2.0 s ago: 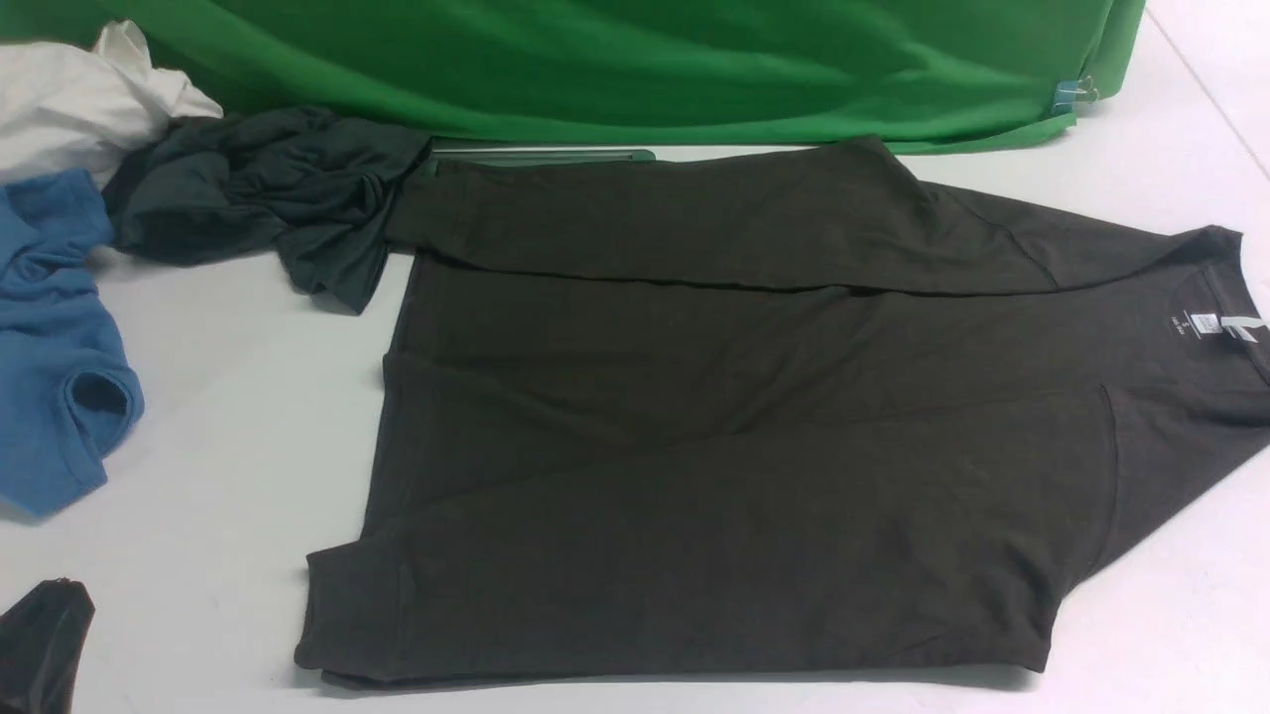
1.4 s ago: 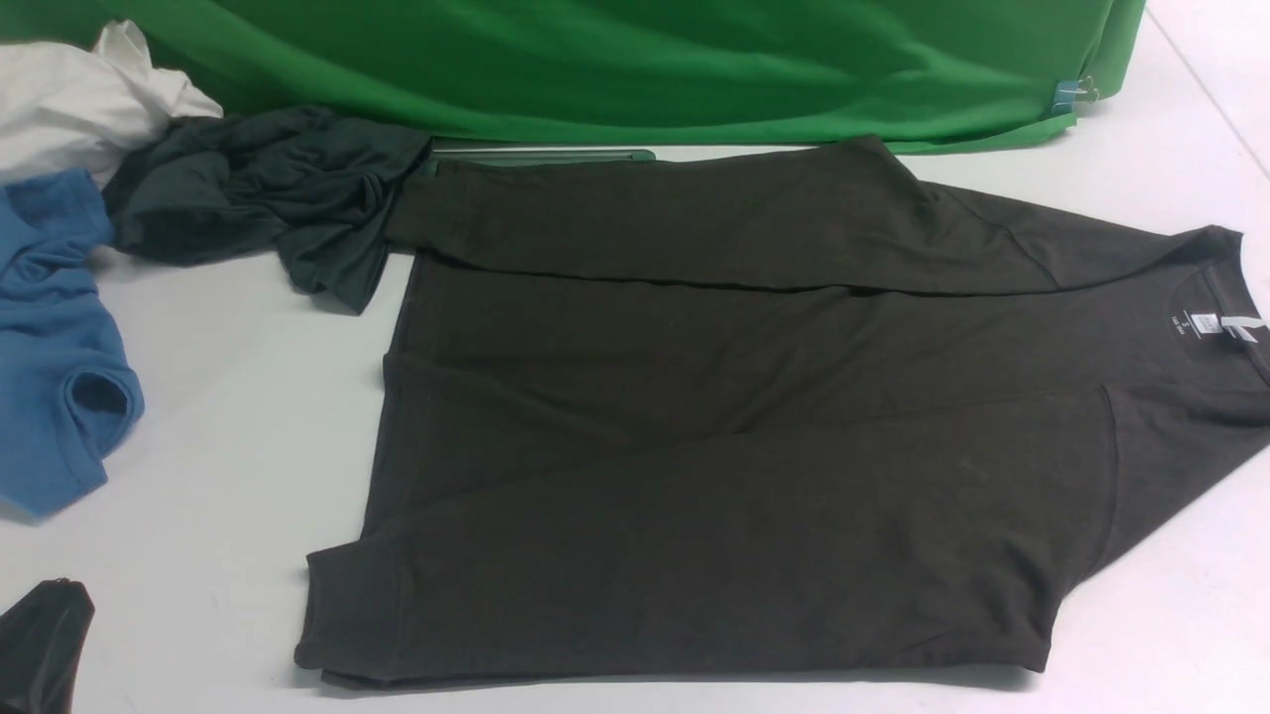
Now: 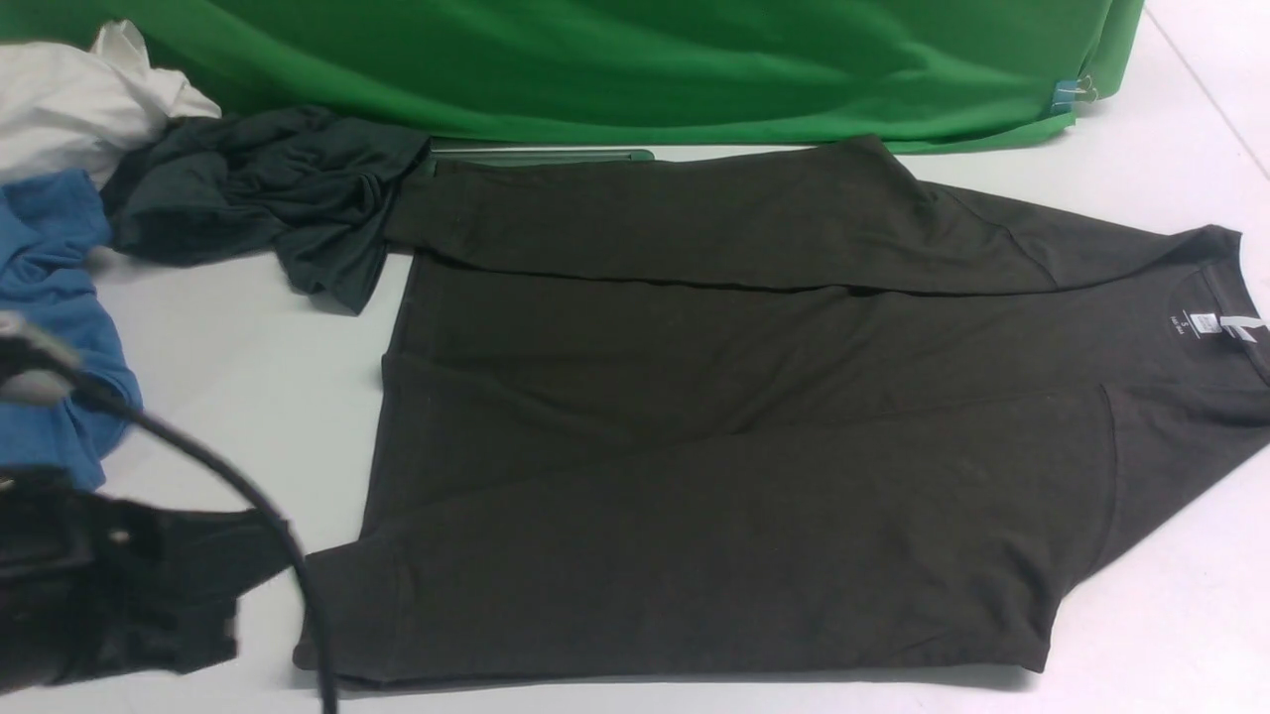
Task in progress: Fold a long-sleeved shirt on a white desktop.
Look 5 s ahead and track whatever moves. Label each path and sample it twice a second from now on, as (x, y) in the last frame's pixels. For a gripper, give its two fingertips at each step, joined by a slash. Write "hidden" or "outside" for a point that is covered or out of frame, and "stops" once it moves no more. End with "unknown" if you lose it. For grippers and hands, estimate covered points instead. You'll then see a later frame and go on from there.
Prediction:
robot's left gripper: (266, 541)/(269, 542) (348, 549)/(351, 551) (360, 516)/(363, 517) (272, 541)/(310, 549) (315, 522)/(354, 542) (328, 563)/(351, 574) (308, 554)/(344, 577) (318, 574)/(350, 592) (327, 589)/(331, 590) (342, 433)/(345, 436) (339, 365)/(342, 367)
robot's right gripper: outside outside outside outside outside outside outside outside outside outside (1133, 411)/(1165, 388)

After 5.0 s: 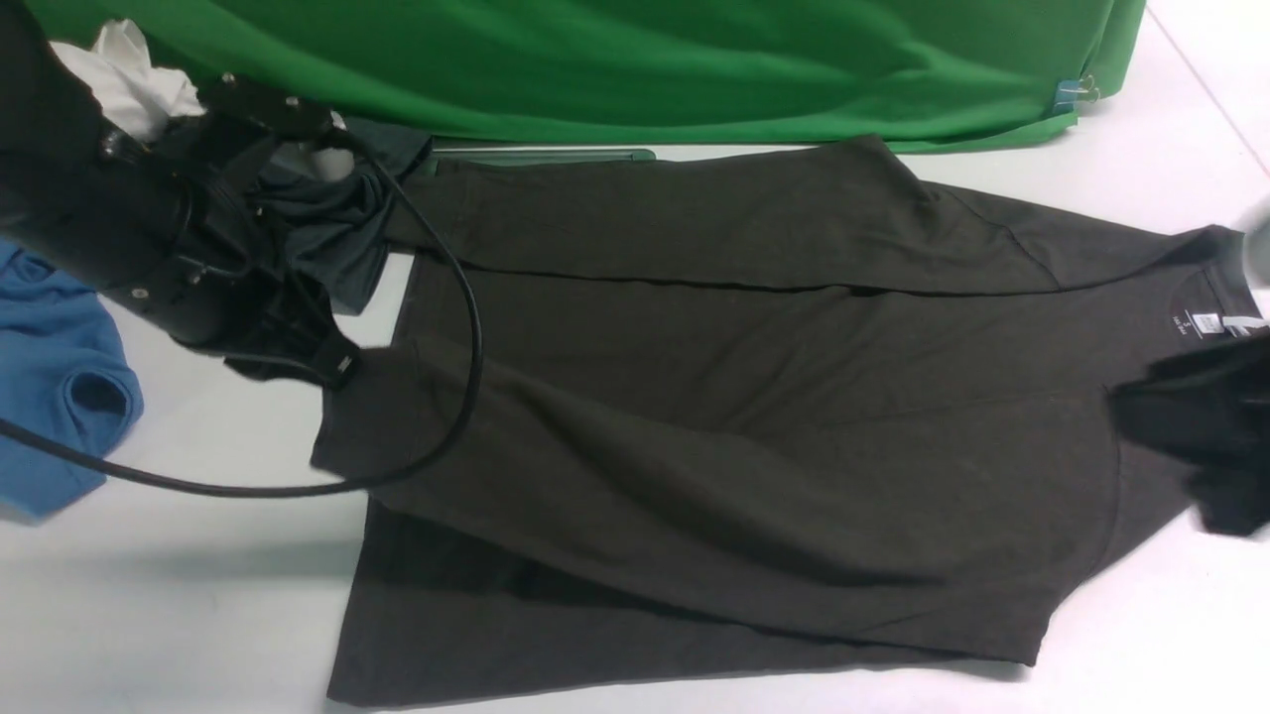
robot's left gripper: (339, 365)/(342, 367) (332, 409)/(336, 411) (332, 409)/(336, 411) (334, 402)/(337, 404) (334, 402)/(338, 403) (336, 394)/(339, 396) (337, 392)/(340, 394) (337, 392)/(340, 394) (341, 359)/(344, 360) stops
robot's right gripper: (1133, 411)/(1165, 388) (884, 403)/(901, 351) (838, 442)/(845, 394) (837, 441)/(840, 418) (842, 434)/(843, 432) (844, 413)/(846, 397) (816, 456)/(820, 424) (820, 454)/(820, 451) (886, 404)/(887, 402) (892, 389)/(896, 380) (861, 441)/(868, 412)

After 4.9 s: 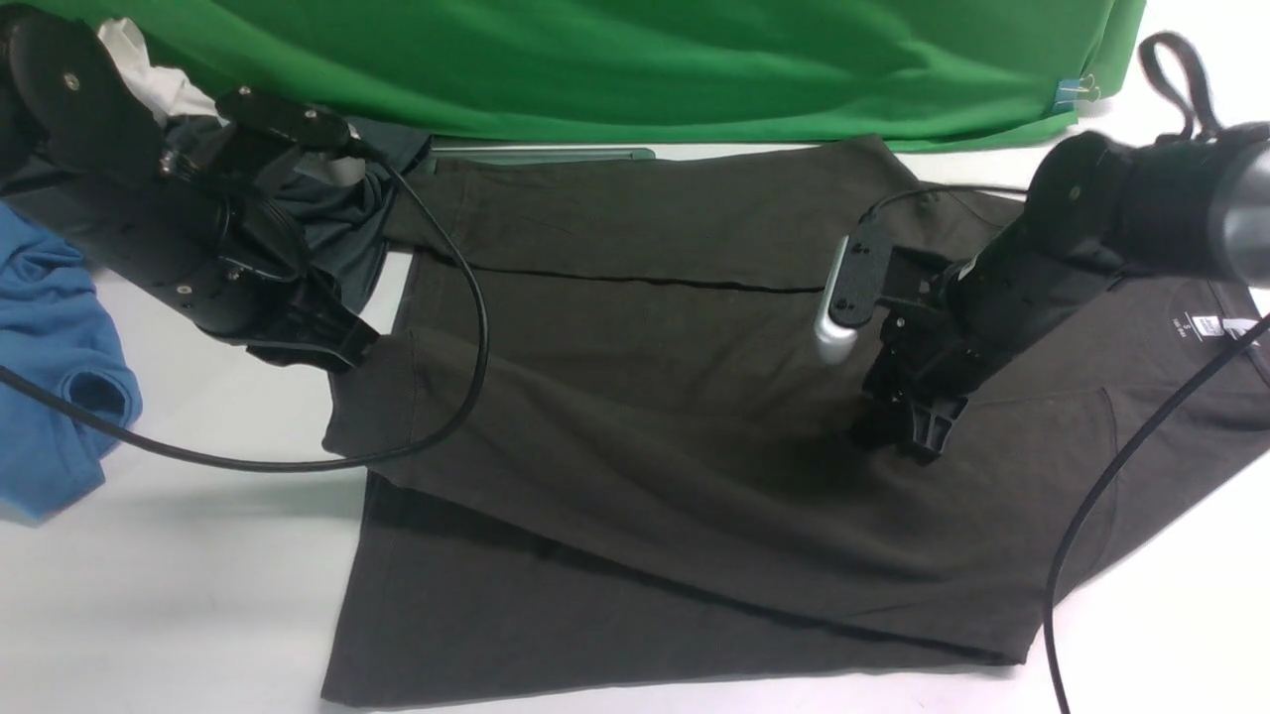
robot's left gripper: (339, 351)/(343, 353) (342, 350)/(346, 352) (364, 330)/(367, 332) (379, 327)/(382, 328) (375, 320)/(396, 331) (467, 345)/(489, 355) (527, 265)/(528, 267) (520, 266)/(522, 268) stops
robot's right gripper: (861, 438)/(871, 398) (862, 448)/(863, 445) (923, 388)/(924, 386) (925, 348)/(926, 346) (930, 358)/(982, 313) (988, 410)/(1017, 360) (1048, 417)/(1071, 370) (1057, 417)/(1061, 410) (1061, 413)/(1062, 411) (1068, 389)/(1071, 386) (1082, 406)/(1119, 363)

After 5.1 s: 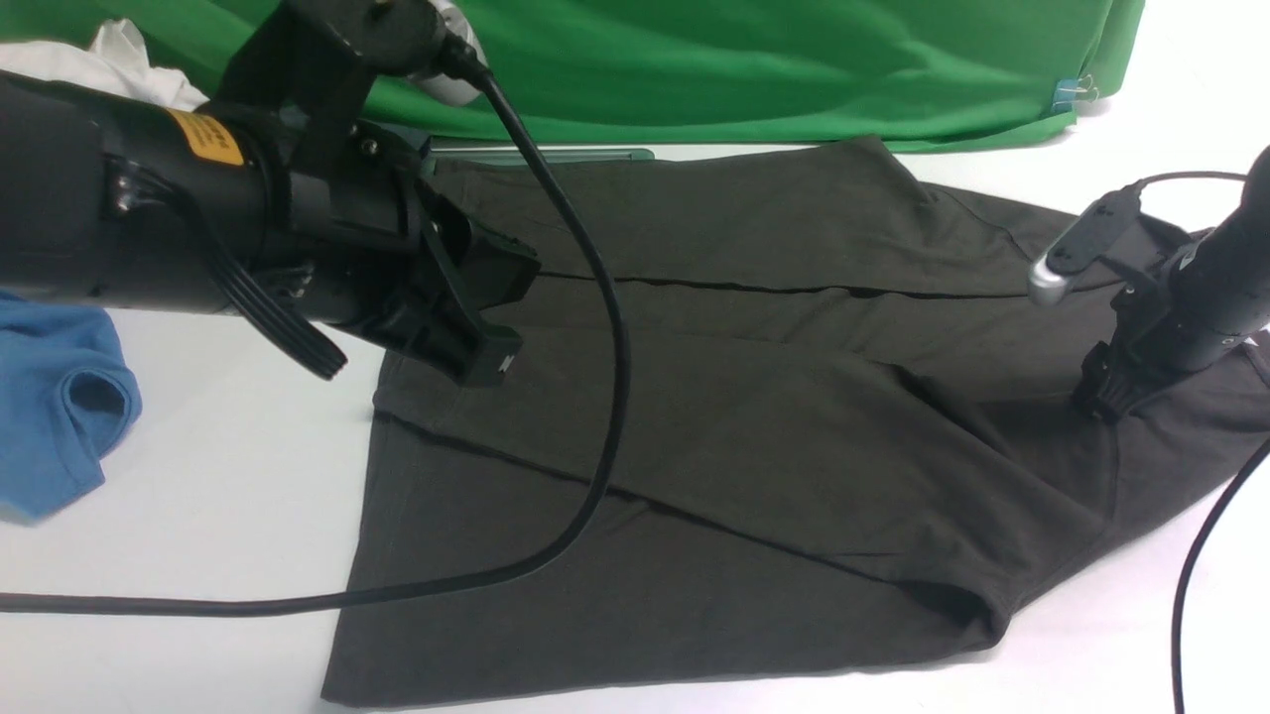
robot's left gripper: (515, 266)/(518, 268) (517, 266)/(519, 268) (516, 268)/(519, 270) (510, 278)/(512, 280) (483, 269)/(486, 271) (397, 218)/(399, 221) (395, 229)/(402, 281) (400, 199)/(402, 215) (401, 239)/(403, 243) (411, 191)/(412, 198) (416, 197)/(414, 253)
robot's right gripper: (1083, 410)/(1116, 373) (1106, 399)/(1109, 395) (1133, 394)/(1136, 392) (1152, 386)/(1155, 384) (1137, 388)/(1204, 361) (1040, 288)/(1085, 240) (1037, 291)/(1082, 233) (1028, 267)/(1075, 208) (1031, 276)/(1077, 217) (1031, 276)/(1077, 218) (1021, 246)/(1069, 187)

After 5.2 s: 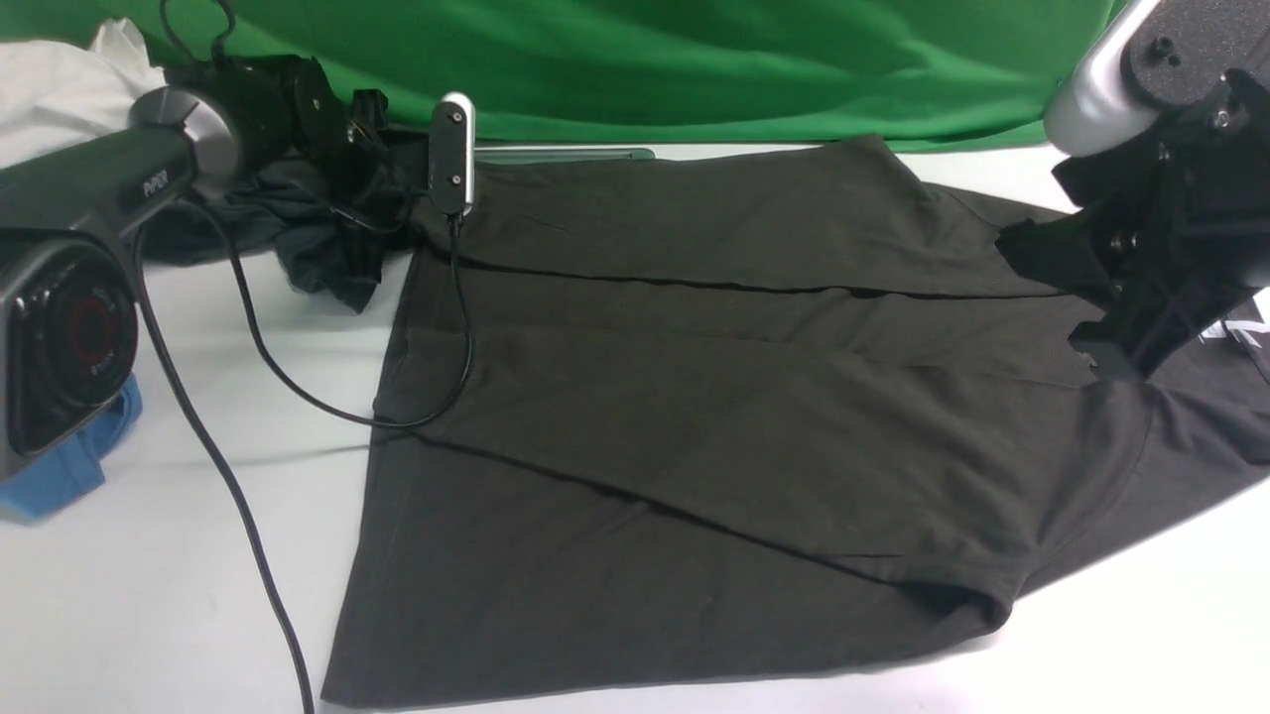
robot's left gripper: (410, 196)/(407, 241) (408, 244)/(407, 249) (386, 163)/(386, 169) (359, 129)/(360, 136) (367, 128)/(368, 135) (368, 157)/(368, 164) (353, 286)/(353, 293) (329, 388)/(332, 424) (402, 390)/(409, 433) (380, 661)/outside (371, 647)/outside
robot's right gripper: (1020, 245)/(1069, 186) (1019, 240)/(1068, 181) (983, 275)/(1035, 215) (819, 338)/(864, 264) (769, 324)/(810, 258) (780, 286)/(783, 278) (815, 332)/(816, 329) (834, 361)/(861, 294) (937, 256)/(996, 196) (1022, 365)/(1060, 330) (1013, 380)/(1050, 347)

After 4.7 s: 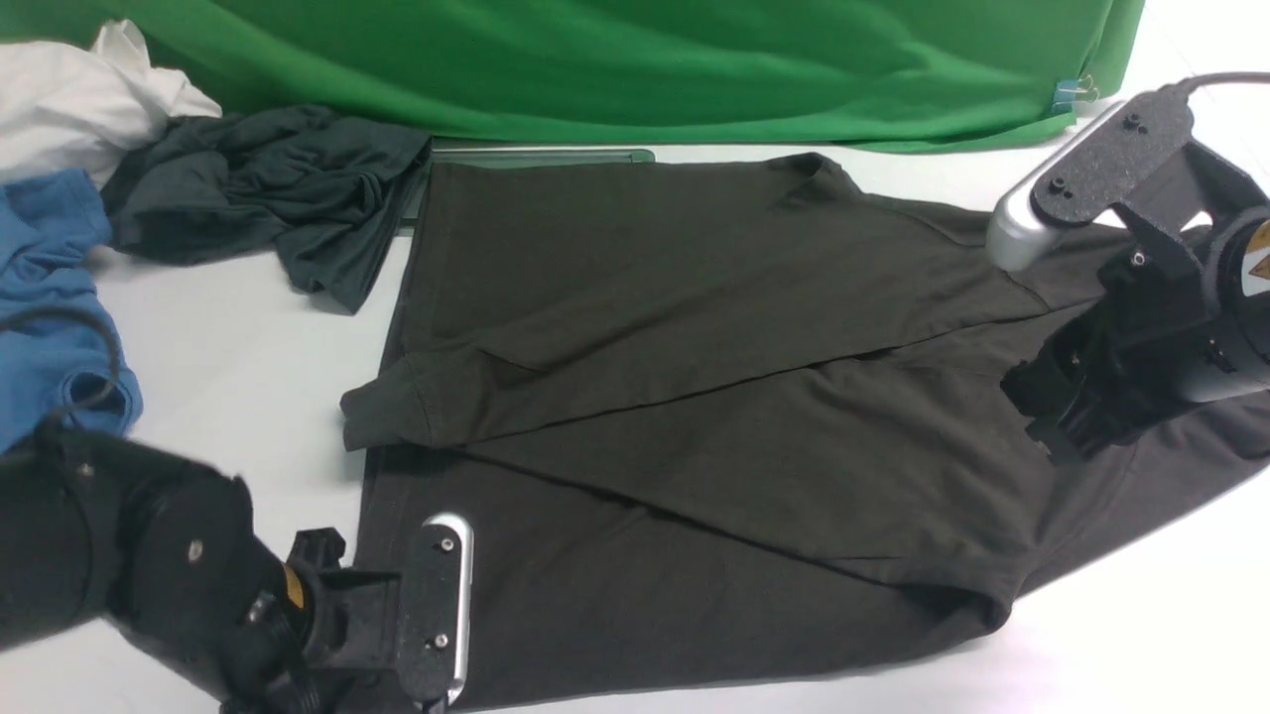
dark long-sleeved shirt: (768, 422) (768, 422) (762, 430) (753, 459) (746, 475) (744, 467) (742, 460) (719, 401) (714, 341) (706, 317) (708, 315)
robot's left gripper: (372, 671)/outside (355, 673)/(351, 704) (336, 666)/(337, 674) outside (265, 711)/outside outside (237, 625)/(242, 631) (244, 393)/(250, 396) (284, 235)/(289, 238) (319, 202)/(323, 205) (310, 177)/(337, 196)
robot's right gripper: (1020, 391)/(1057, 357) (1016, 389)/(1054, 356) (1020, 513)/(1053, 473) (1036, 667)/(1055, 566) (1031, 699)/(1029, 589) (995, 641)/(994, 597) (997, 580)/(998, 574) (919, 343)/(921, 339) (876, 227)/(879, 223) (837, 218)/(844, 209) (803, 166)/(844, 124)

